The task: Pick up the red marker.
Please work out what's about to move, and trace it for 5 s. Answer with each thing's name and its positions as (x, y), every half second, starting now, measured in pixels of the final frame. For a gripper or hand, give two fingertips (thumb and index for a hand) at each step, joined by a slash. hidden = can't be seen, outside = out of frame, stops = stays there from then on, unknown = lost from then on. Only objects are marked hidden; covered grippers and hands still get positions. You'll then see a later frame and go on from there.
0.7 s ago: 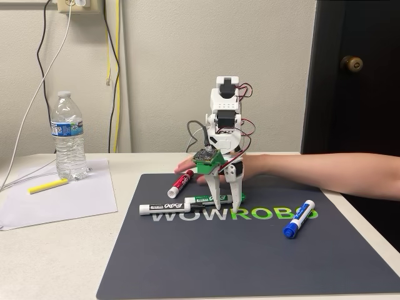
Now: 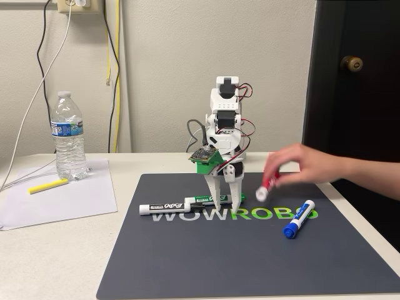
red marker: (267, 185) (252, 199) (237, 212) (232, 218) (231, 221) stops
blue marker: (299, 219) (315, 223) (331, 227) (318, 221) (299, 212) (281, 211) (262, 210) stops
white robot gripper: (219, 210)/(235, 212) (219, 210)/(235, 212) (219, 210)/(235, 212) (218, 201)/(234, 204) (218, 191)/(234, 193) (220, 192)/(232, 195) (222, 194)/(229, 197) (225, 198)/(229, 204) (228, 199)/(230, 207) (229, 206)/(231, 214) (229, 212)/(231, 222)
human hand: (276, 183)/(265, 182) (264, 196)/(258, 189) (252, 209)/(251, 195) (275, 216)/(267, 209) (306, 222)/(289, 224) (344, 221)/(334, 219) (383, 220)/(380, 214) (382, 225)/(377, 225) (389, 213)/(381, 214) (389, 209)/(382, 210) (379, 214)/(373, 216)

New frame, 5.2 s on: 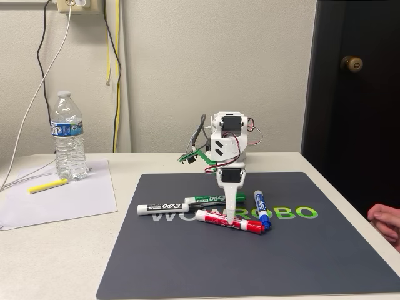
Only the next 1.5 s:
red marker: (229, 222) (233, 216) (234, 212) (235, 177)
blue marker: (262, 210) (272, 208) stops
white robot gripper: (229, 214)/(231, 224) (230, 214)/(231, 221) (230, 213)/(231, 219) (230, 179)/(231, 183)

